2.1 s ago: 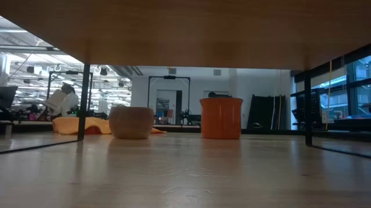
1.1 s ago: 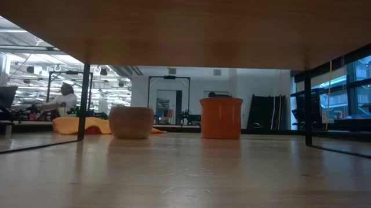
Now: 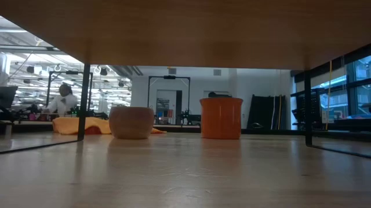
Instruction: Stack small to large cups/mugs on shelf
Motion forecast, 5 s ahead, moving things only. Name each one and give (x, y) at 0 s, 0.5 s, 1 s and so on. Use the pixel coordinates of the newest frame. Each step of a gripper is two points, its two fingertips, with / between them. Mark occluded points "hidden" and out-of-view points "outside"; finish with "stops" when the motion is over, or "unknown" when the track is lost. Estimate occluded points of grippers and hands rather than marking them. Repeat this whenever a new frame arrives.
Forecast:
left gripper: outside outside outside outside outside outside outside outside (130, 96)/(139, 95) (127, 97)/(135, 96) (127, 98)/(132, 96)

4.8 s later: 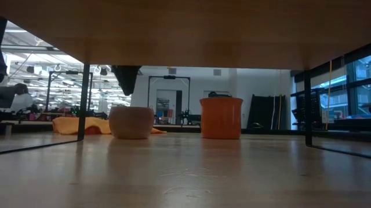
round wooden cup: (132, 122) (133, 121) (135, 119) (137, 118) (104, 102) (71, 86) (44, 73) hidden hidden hidden hidden
left gripper: (126, 96)/(132, 94) (127, 102)/(133, 100) (128, 108)/(134, 106) (129, 114)/(134, 112) (98, 99)/(104, 98) (67, 84)/(73, 85) (42, 72)/(48, 74) outside outside outside outside

